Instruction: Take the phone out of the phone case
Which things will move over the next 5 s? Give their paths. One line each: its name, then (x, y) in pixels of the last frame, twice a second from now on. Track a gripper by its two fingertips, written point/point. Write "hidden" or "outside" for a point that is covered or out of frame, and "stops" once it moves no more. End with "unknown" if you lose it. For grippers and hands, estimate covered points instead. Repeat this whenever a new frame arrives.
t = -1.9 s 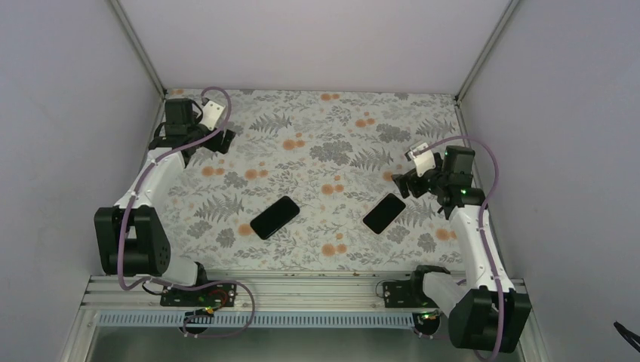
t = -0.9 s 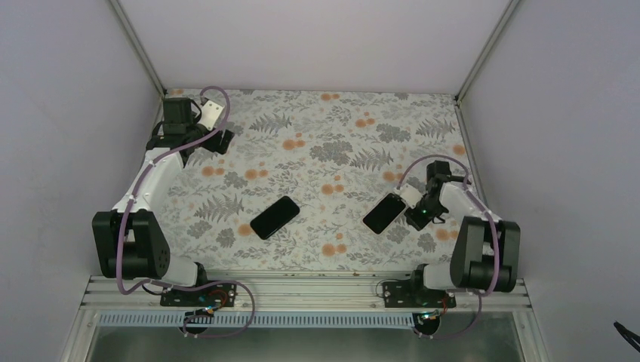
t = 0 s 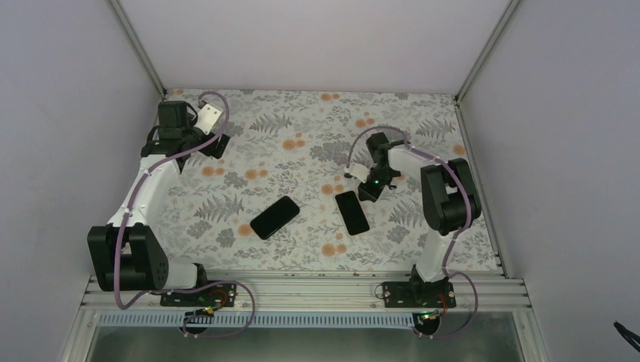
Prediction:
black phone with magenta edge: (352, 213) (347, 215) (347, 215) (347, 215) (347, 215) (349, 214) (352, 214) (353, 214) (352, 210) (336, 193) (320, 176)
beige phone case: (352, 213) (347, 215) (347, 215) (347, 215) (347, 215) (349, 214) (352, 214) (353, 214) (352, 210) (336, 193) (320, 176)
robot's left gripper: (201, 121)/(229, 138) (195, 122)/(224, 138) (194, 123)/(223, 138) (195, 128)/(223, 144) (196, 129)/(224, 145) (196, 129)/(224, 144) (198, 130)/(226, 146) (199, 135)/(226, 151) (216, 129)/(239, 147) (266, 138)/(278, 153) (281, 142)/(292, 148)
robot's right gripper: (361, 199)/(361, 199) (349, 186)/(360, 175) (330, 204)/(352, 189) (331, 216)/(355, 199) (332, 222)/(355, 204) (334, 220)/(357, 203) (337, 217)/(359, 199) (339, 218)/(359, 200) (340, 216)/(356, 201) (321, 182)/(338, 166) (300, 172)/(316, 155)

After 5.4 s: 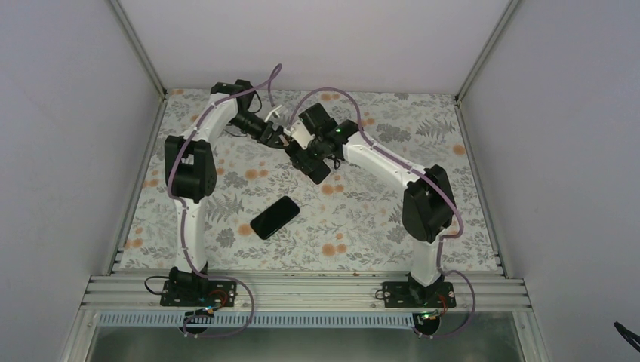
black phone with magenta edge: (309, 163) (304, 161) (302, 160) (298, 148) (296, 143) (298, 153) (300, 152) (299, 150) (308, 163) stops
beige phone case: (309, 163) (304, 161) (302, 160) (298, 148) (296, 143) (298, 153) (300, 152) (299, 150) (308, 163) stops
robot's left gripper: (283, 145)/(293, 148) (290, 153)/(296, 153) (295, 158)/(297, 158) (293, 147)/(294, 148) (296, 151)/(297, 154) (296, 154)/(297, 157) (298, 154)/(299, 157) (298, 152)/(299, 156) (298, 151)/(299, 154) (308, 167)/(308, 170) (306, 165)/(306, 168)
robot's right gripper: (295, 165)/(311, 148) (289, 164)/(305, 146) (286, 162)/(301, 144) (314, 182)/(324, 153) (335, 177)/(344, 153) (328, 170)/(334, 151) (326, 166)/(332, 148) (324, 157)/(331, 140) (324, 153)/(332, 137) (320, 152)/(326, 133) (341, 172)/(347, 150)

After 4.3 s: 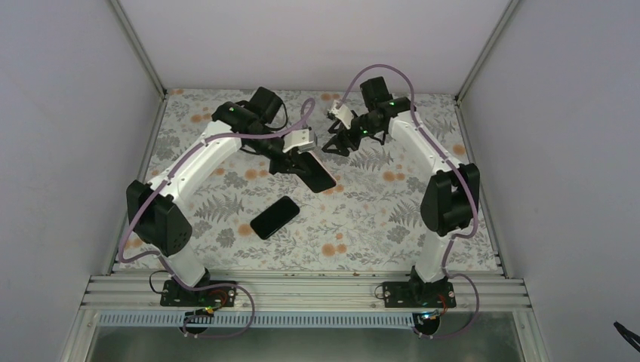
black phone with magenta edge: (314, 171) (312, 167) (309, 162) (309, 163) (309, 162) (308, 161) (307, 162) (308, 164) (310, 169) (310, 167) (305, 154)
beige phone case: (314, 171) (312, 167) (309, 162) (309, 163) (309, 162) (308, 161) (307, 162) (308, 164) (310, 169) (310, 167) (305, 154)
robot's left gripper: (309, 169)/(309, 172) (306, 165)/(306, 168) (307, 162)/(307, 165) (307, 162)/(307, 166) (307, 162)/(307, 165) (305, 161)/(305, 164) (305, 162)/(305, 165) (306, 166)/(306, 169) (308, 170)/(308, 174) (310, 170)/(310, 173) (305, 156)/(305, 160)
robot's right gripper: (323, 150)/(330, 132) (334, 164)/(341, 144) (341, 176)/(347, 155) (336, 169)/(341, 149) (333, 174)/(337, 154) (330, 173)/(334, 154) (330, 174)/(333, 155) (331, 177)/(331, 159) (332, 179)/(330, 163) (332, 178)/(330, 163) (323, 163)/(327, 147)

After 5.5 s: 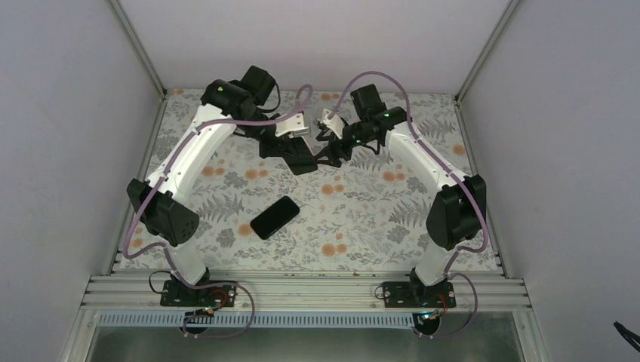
black phone with magenta edge: (298, 154) (288, 151) (287, 151) (305, 116) (314, 74) (320, 48) (320, 49) (316, 50) (312, 51) (307, 56) (307, 62)
beige phone case: (298, 154) (288, 151) (287, 151) (305, 116) (314, 74) (320, 48) (320, 49) (316, 50) (312, 51) (307, 56) (307, 62)
robot's left gripper: (298, 154)/(298, 157) (288, 148)/(288, 151) (288, 136)/(292, 151) (282, 87)/(295, 116) (315, 82)/(331, 111) (314, 67)/(333, 92) (310, 65)/(329, 87) (303, 65)/(323, 83) (300, 69)/(316, 83) (295, 54)/(318, 74) (299, 57)/(322, 80)
robot's right gripper: (311, 161)/(316, 139) (295, 158)/(294, 142) (294, 162)/(294, 161) (327, 124)/(327, 123) (328, 64)/(329, 64) (326, 65)/(327, 65) (326, 66)/(327, 66) (320, 67)/(321, 66) (314, 68)/(315, 67) (314, 74)/(315, 73) (315, 79)/(316, 78)

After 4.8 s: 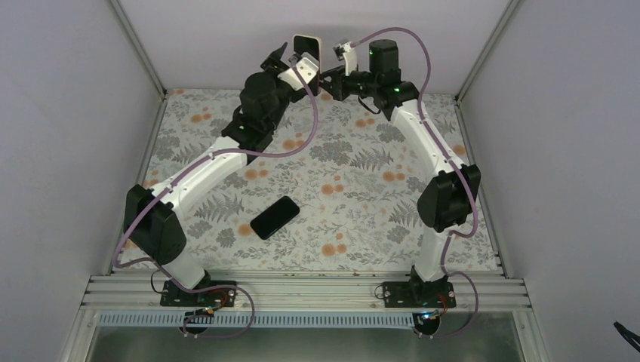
black phone with magenta edge: (306, 62) (308, 62) (308, 61) (307, 59) (304, 54) (303, 51) (301, 48) (301, 47) (298, 62) (267, 130) (262, 177)
beige phone case: (306, 62) (308, 62) (308, 61) (307, 59) (304, 54) (303, 51) (302, 48) (303, 48) (314, 68) (339, 145) (348, 177)
robot's left gripper: (287, 45)/(311, 65) (308, 68)/(328, 95) (304, 70)/(322, 96) (301, 71)/(317, 91) (289, 68)/(305, 81) (289, 65)/(306, 78) (288, 65)/(304, 71) (295, 67)/(300, 68) (293, 78)/(294, 79) (259, 132)/(260, 134) (253, 181)/(253, 190)
robot's right gripper: (314, 79)/(316, 79) (316, 79)/(317, 78) (316, 79)/(317, 78) (316, 76)/(317, 76) (306, 69)/(307, 68) (305, 68)/(306, 67) (301, 70)/(302, 69) (298, 67)/(299, 66) (320, 80)/(321, 79) (349, 150)/(350, 150) (359, 189)/(360, 188)

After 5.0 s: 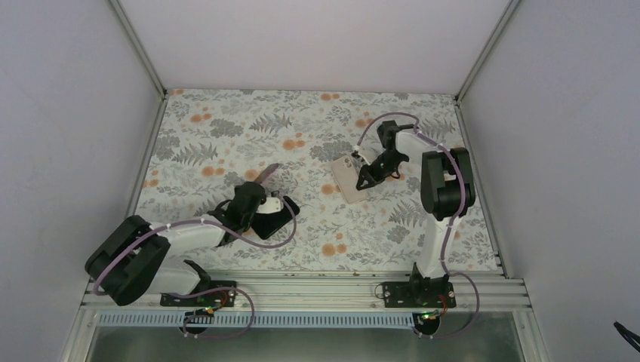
all-black phone: (275, 217) (275, 217) (275, 217) (275, 217) (275, 217) (283, 215) (304, 210) (319, 207) (320, 205) (321, 202) (320, 195)
robot's left gripper: (253, 182)/(254, 193) (270, 169)/(274, 192) (203, 111)/(217, 126) (188, 125)/(205, 138) (186, 124)/(205, 137) (186, 131)/(205, 144) (189, 132)/(209, 146) (190, 131)/(212, 146) (189, 133)/(212, 149) (193, 136)/(214, 150) (233, 144)/(247, 159)
robot's right gripper: (359, 188)/(361, 188) (365, 181)/(383, 164) (303, 218)/(303, 205) (250, 224)/(250, 223) (247, 222)/(247, 221) (258, 227)/(258, 226) (316, 214)/(318, 207) (324, 226)/(327, 198) (325, 219)/(328, 192) (328, 212)/(329, 192) (328, 212)/(329, 191)

